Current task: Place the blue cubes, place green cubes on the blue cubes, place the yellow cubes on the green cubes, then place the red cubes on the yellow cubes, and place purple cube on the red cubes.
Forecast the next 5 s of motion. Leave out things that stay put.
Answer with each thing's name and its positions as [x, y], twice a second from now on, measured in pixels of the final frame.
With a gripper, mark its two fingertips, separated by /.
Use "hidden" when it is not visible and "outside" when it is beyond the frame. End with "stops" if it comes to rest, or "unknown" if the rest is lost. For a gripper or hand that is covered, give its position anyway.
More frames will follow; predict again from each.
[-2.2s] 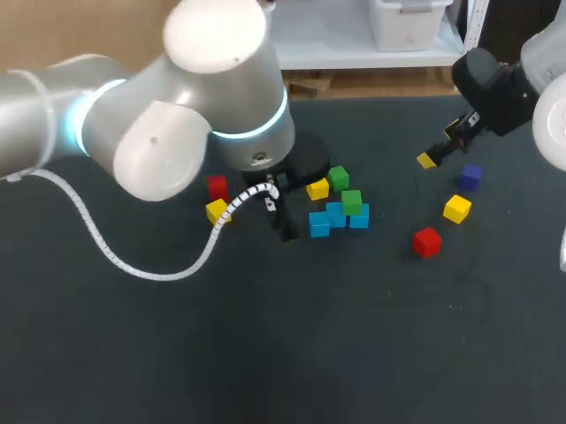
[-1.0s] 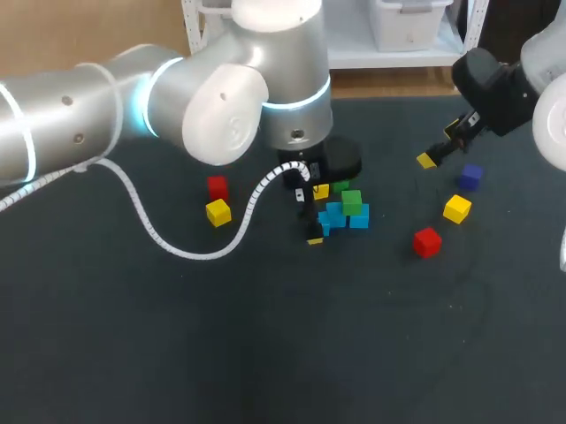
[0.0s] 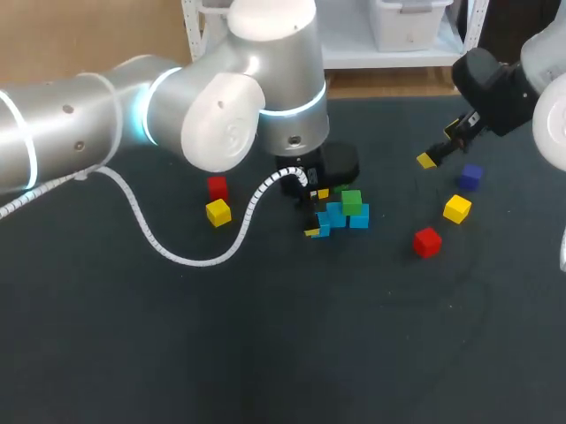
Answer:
robot's left gripper: [310, 217]/[312, 231] [308, 216]/[310, 229] [307, 209]/[308, 223] [306, 210]/[306, 224] [306, 206]/[306, 224] [298, 178]/[303, 218] [300, 149]/[312, 188] [311, 154]/[322, 191] [316, 149]/[328, 183] [320, 152]/[332, 186] [320, 158]/[332, 191]

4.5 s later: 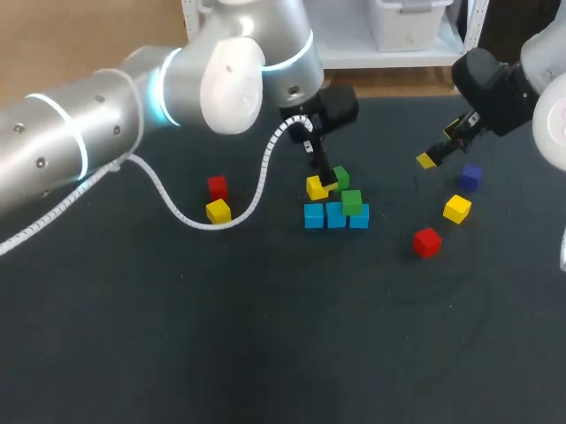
yellow cube: [317, 187] [313, 184] [308, 180] [301, 180] stops
robot's left gripper: [320, 152]/[332, 186] [320, 158]/[332, 191] [321, 170]/[324, 178] [316, 170]/[316, 170] [315, 165]/[320, 186] [320, 160]/[329, 191] [323, 162]/[332, 192] [327, 164]/[336, 195] [328, 174]/[333, 188] [323, 170]/[323, 170] [315, 162]/[318, 171]

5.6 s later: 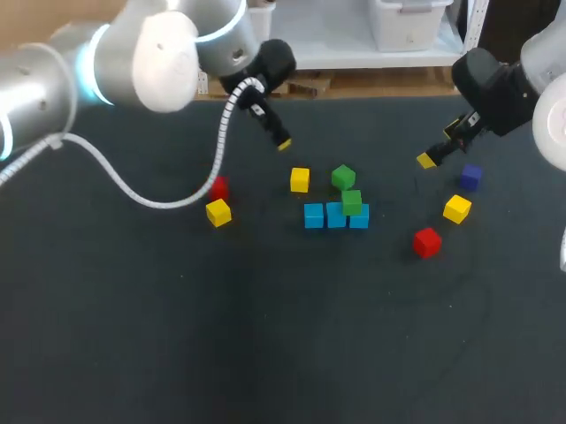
robot's left gripper: [258, 116]/[282, 144] [217, 111]/[245, 141] [175, 112]/[211, 142] [131, 111]/[177, 128] stops
robot's right gripper: [424, 162]/[449, 136] [424, 162]/[449, 136] [424, 162]/[449, 136] [424, 162]/[449, 136] [424, 162]/[449, 135] [432, 66]/[459, 39] [449, 15]/outside [436, 49]/[449, 25] [438, 58]/[451, 36] [421, 61]/[436, 42] [381, 101]/[411, 84]

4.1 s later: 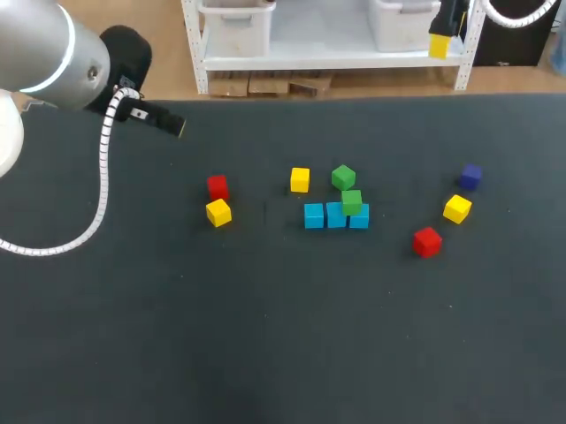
green cube: [343, 178] [343, 178] [343, 178] [343, 178] [343, 178] [344, 177] [346, 173] [348, 170] [352, 152] [342, 168] [337, 185]
robot's right gripper: [438, 58]/[451, 37] [413, 69]/[432, 52] [370, 109]/[401, 90] [351, 146]/[380, 128] [340, 176]/[366, 155] [331, 188]/[357, 167] [338, 184]/[352, 174] [343, 176]/[352, 169] [350, 158]/[356, 150] [333, 172]/[336, 163] [332, 200]/[332, 191]

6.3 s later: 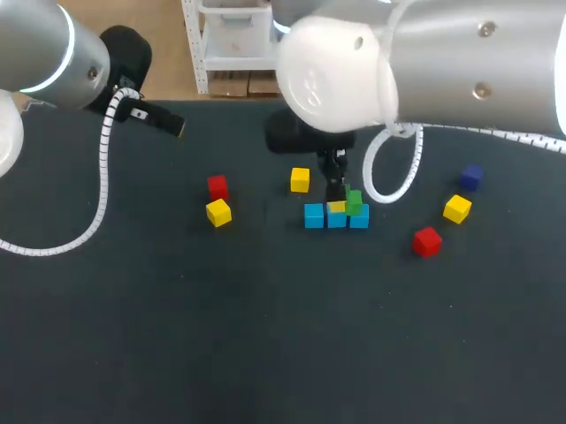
green cube: [340, 196] [348, 189] [357, 181] [363, 177] hidden [363, 177] [363, 177] [363, 177] [363, 177] [363, 177] hidden
green cube: [352, 202] [375, 221] [398, 240] [412, 251] [412, 251] [412, 251] [412, 251] [411, 251] [404, 235] [366, 205] [345, 202]
red cube: [218, 188] [218, 188] [218, 188] [218, 188] [218, 188] [218, 188] [218, 188] [218, 188] [218, 188] [213, 164] [200, 48]
robot's right gripper: [338, 209]/[337, 196] [341, 223]/[338, 184] [341, 225]/[338, 182] [353, 231]/[350, 188] [389, 250]/[375, 205] [419, 269]/[402, 225] [425, 269]/[407, 226] [415, 261]/[406, 240] [407, 241]/[402, 227] [366, 214]/[361, 200] [345, 209]/[340, 194]

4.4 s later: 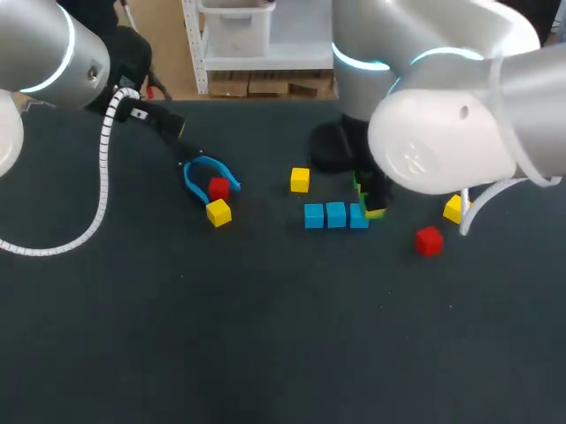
green cube: [371, 205] [347, 203] [339, 199] [334, 200] [328, 200] [325, 202] stops
red cube: [218, 189] [193, 65] [214, 65] [216, 171] [221, 185] stops
robot's right gripper: [373, 213]/[368, 198] [348, 211]/[343, 197] [340, 205]/[335, 191] [334, 208]/[329, 194] [325, 206]/[322, 193] [325, 209]/[322, 196] [322, 211]/[320, 198] [321, 210]/[319, 197] [323, 219]/[319, 193] [322, 213]/[320, 200] [322, 216]/[318, 188]

